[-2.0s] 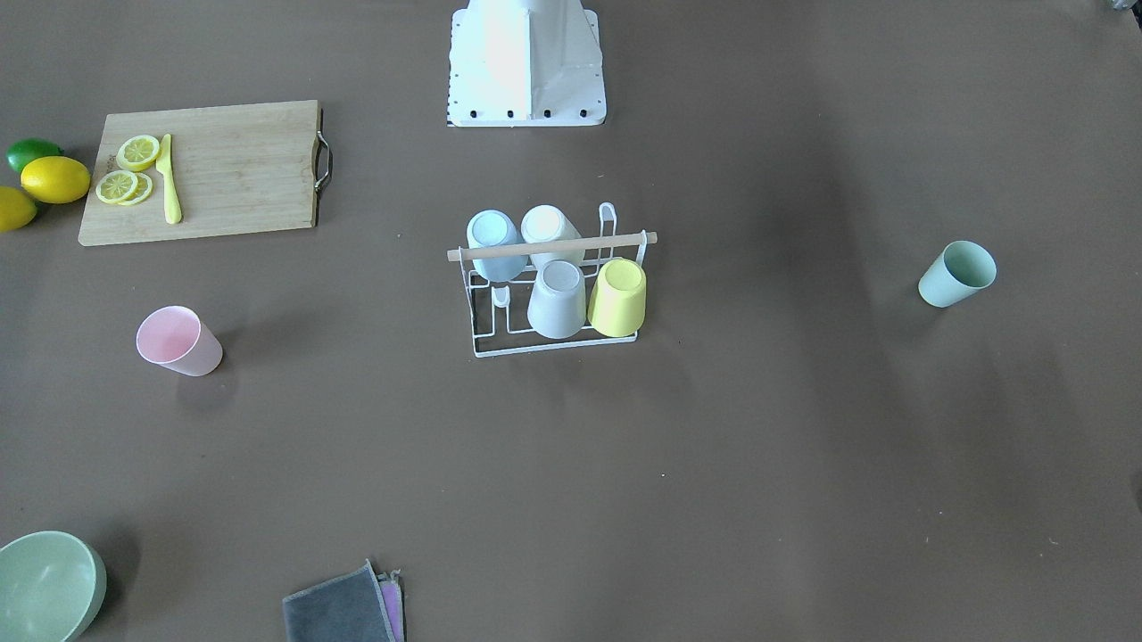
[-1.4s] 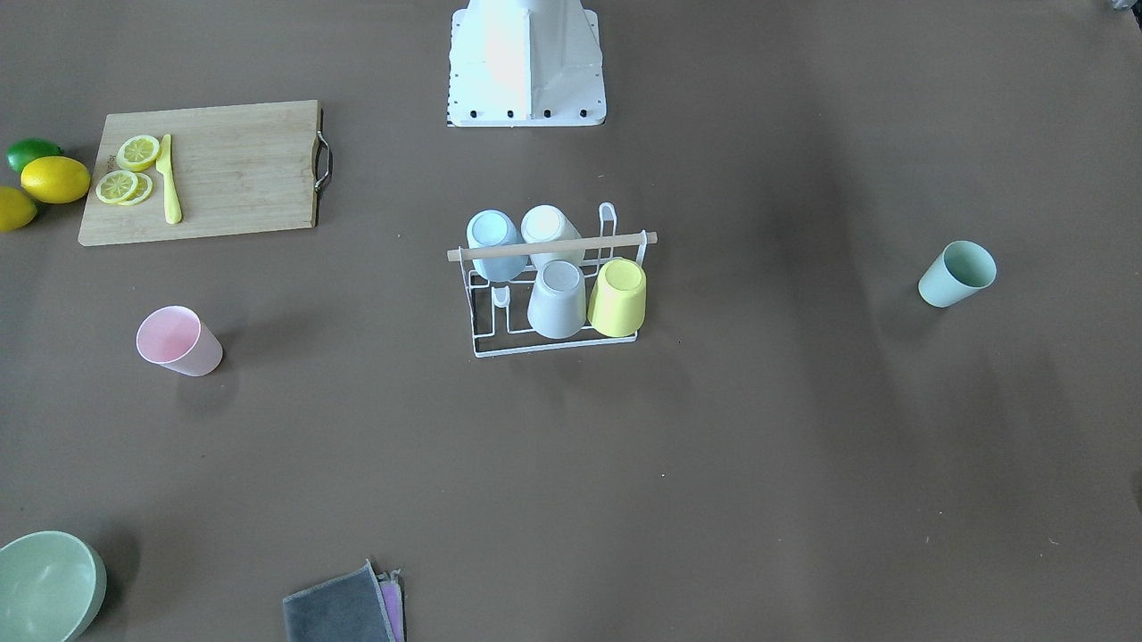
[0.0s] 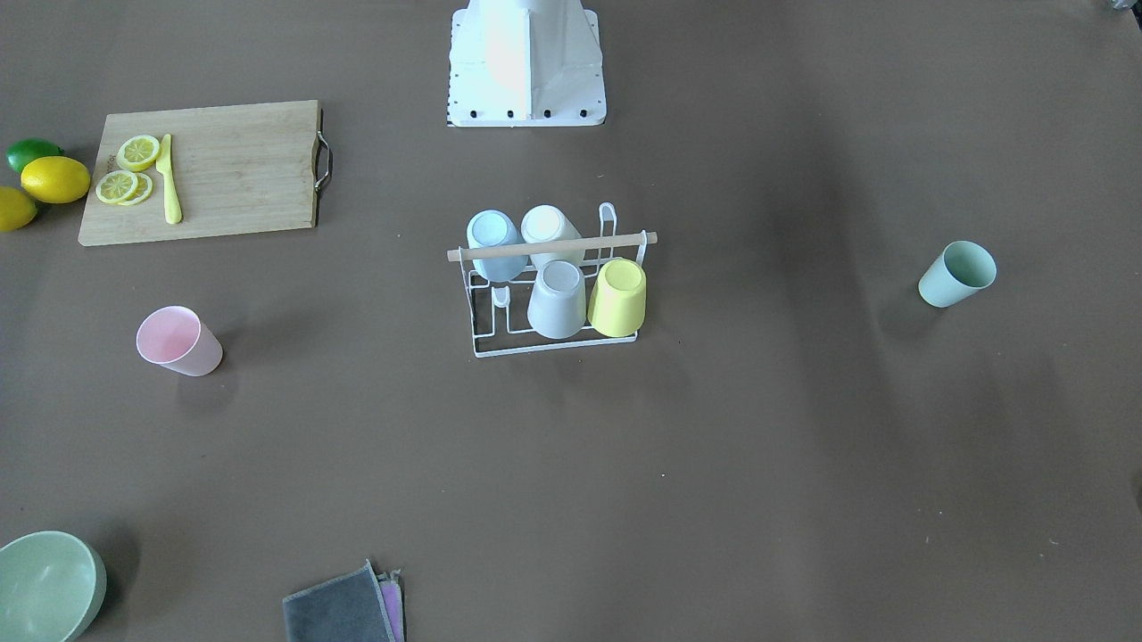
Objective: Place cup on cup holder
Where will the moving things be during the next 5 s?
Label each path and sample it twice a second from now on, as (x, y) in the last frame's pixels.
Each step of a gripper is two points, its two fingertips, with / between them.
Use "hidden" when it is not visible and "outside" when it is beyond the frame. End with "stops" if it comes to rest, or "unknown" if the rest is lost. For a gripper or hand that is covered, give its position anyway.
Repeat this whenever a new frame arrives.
robot's left gripper: outside outside outside outside outside/(1134, 304) outside/(1092, 331) (1120, 353)/(1048, 347) (1041, 343)/(975, 334) (993, 327)/(931, 317) (980, 308)/(920, 297) (976, 301)/(917, 290)
robot's right gripper: outside outside outside outside (39, 348)/outside (130, 386)/(40, 430) (207, 390)/(131, 440) (242, 370)/(181, 426) (250, 342)/(198, 398) (241, 327)/(195, 382) (241, 322)/(201, 379)

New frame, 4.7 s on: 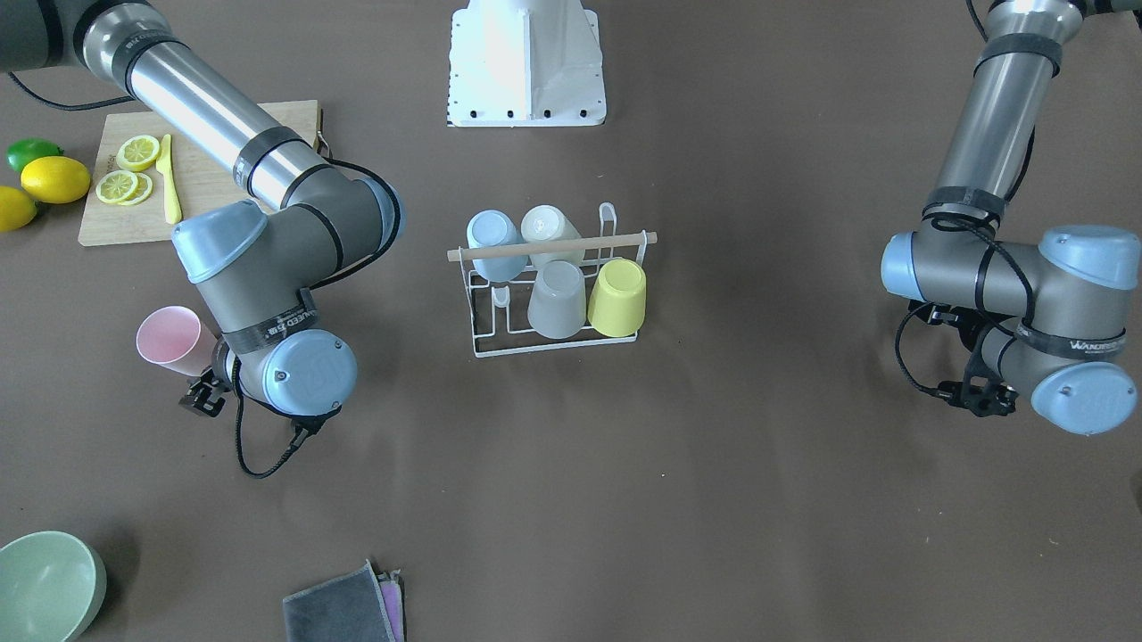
pink cup: (180, 341) (180, 341) (178, 340) (173, 338) (169, 336) (162, 334) (155, 332) stops
mint green cup: hidden hidden hidden hidden (956, 273) (956, 271) (955, 269) (971, 258) (981, 251) hidden (1138, 271)
robot's left gripper: (980, 305)/(921, 293) (974, 300)/(916, 289) (973, 298)/(916, 286) (970, 296)/(912, 284) (971, 294)/(914, 280) (970, 292)/(914, 279) (960, 286)/(920, 276) (969, 274)/(927, 262) (1013, 266)/(968, 254) (1111, 258)/(1058, 248) outside/(1120, 263)
robot's right gripper: (243, 324)/(199, 380) (240, 322)/(202, 379) (232, 319)/(196, 376) (221, 317)/(186, 372) (204, 314)/(170, 370) (190, 312)/(154, 368) (180, 309)/(144, 365) (179, 308)/(144, 364) (179, 307)/(144, 364) (185, 309)/(152, 364) (189, 310)/(156, 365)

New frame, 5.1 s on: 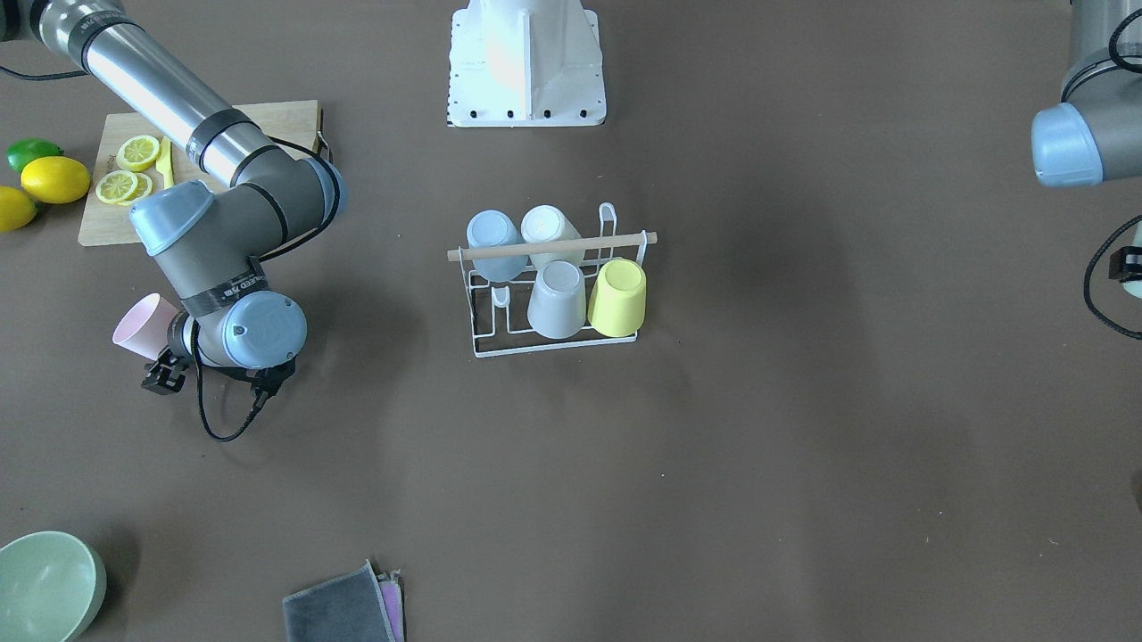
pink cup: (153, 330) (132, 328) (111, 325) hidden hidden hidden hidden hidden (62, 413) (105, 400) (149, 388)
mint green cup: (1138, 271) (1118, 308) (1097, 345) (1027, 369) (939, 368) (859, 336) (788, 274) (717, 211) (663, 171) (643, 169) (622, 168)
robot's left gripper: outside/(1126, 273) outside/(1098, 313) (1135, 351)/(1071, 352) (1053, 387)/(988, 383) (983, 401)/(915, 390) (860, 372)/(796, 355) (753, 272)/(694, 250) (711, 207)/(657, 185) (679, 178)/(628, 157) (654, 169)/(605, 147) (630, 180)/(583, 158)
robot's right gripper: (189, 310)/(156, 365) (183, 317)/(158, 359) (158, 321)/(130, 364) (106, 319)/(68, 364) (106, 312)/(66, 362) (146, 310)/(115, 366) (166, 332)/(148, 390) (120, 364)/(96, 425) (64, 428)/(24, 489) (75, 457)/(7, 519) (165, 430)/(89, 490)

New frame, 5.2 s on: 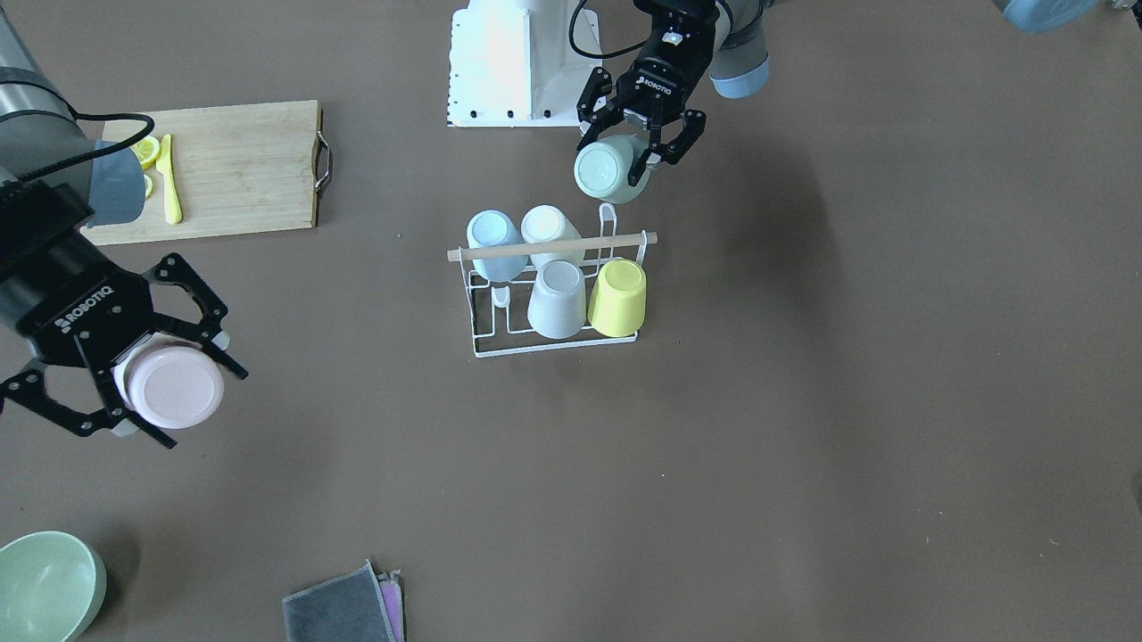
pink cup: (169, 382) (248, 318) (326, 254) (397, 232) (458, 259) (491, 275) (506, 285) stops
mint green cup: (612, 168) (610, 174) (608, 180) (606, 184) (605, 185) (603, 190) (600, 196) (597, 200) (596, 200) (594, 200) (603, 224)
robot's left gripper: (626, 182)/(580, 160) (619, 191)/(573, 170) (619, 195)/(574, 174) (621, 199)/(576, 179) (620, 200)/(575, 180) (618, 203)/(573, 183) (612, 212)/(568, 192) (610, 216)/(566, 196) (608, 213)/(566, 193) (606, 210)/(564, 190) (619, 207)/(559, 178)
robot's right gripper: (246, 381)/(182, 443) (356, 279)/(318, 343) (401, 217)/(381, 285) (430, 179)/(425, 246) (498, 227)/(492, 281) (533, 251)/(527, 301) (541, 260)/(536, 308) stops

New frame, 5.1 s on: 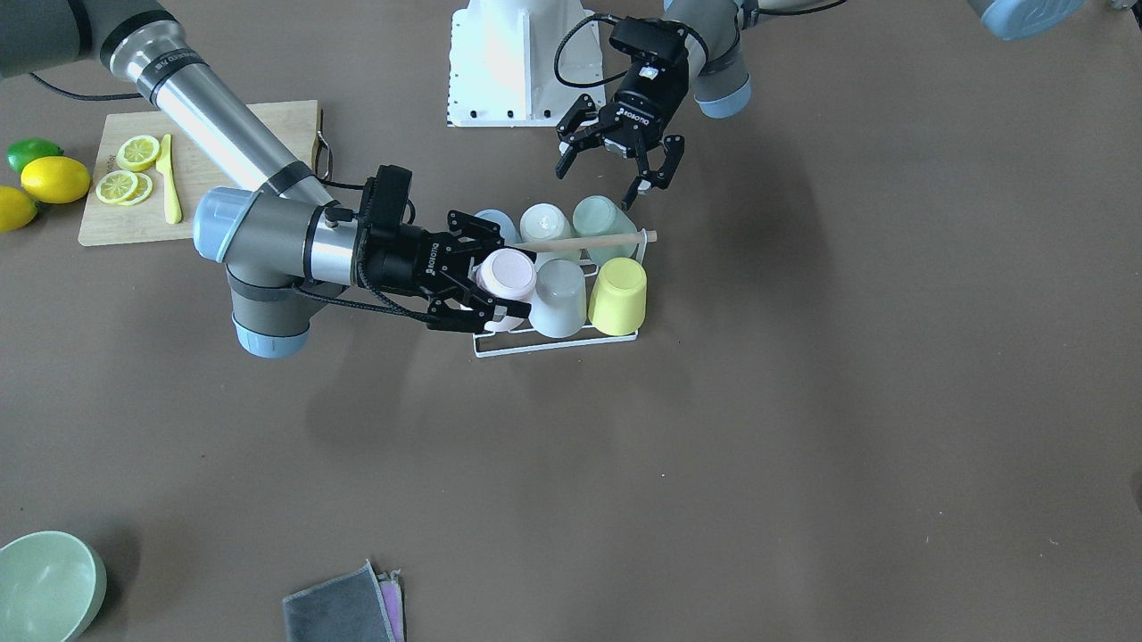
robot's left gripper: (619, 207)/(559, 178) (623, 196)/(560, 165) (684, 158)/(603, 123) (819, 191)/(717, 163) (1040, 285)/(916, 277) (1110, 358)/(997, 350) (1139, 327)/(1045, 314) (1136, 266)/(1065, 265) outside/(1085, 251) outside/(1128, 238) outside
robot's right gripper: (538, 264)/(532, 311) (535, 255)/(527, 317) (533, 254)/(524, 319) (515, 284)/(501, 353) (455, 336)/(432, 415) (343, 401)/(294, 479) (177, 463)/(97, 512) (72, 391)/outside outside outside outside

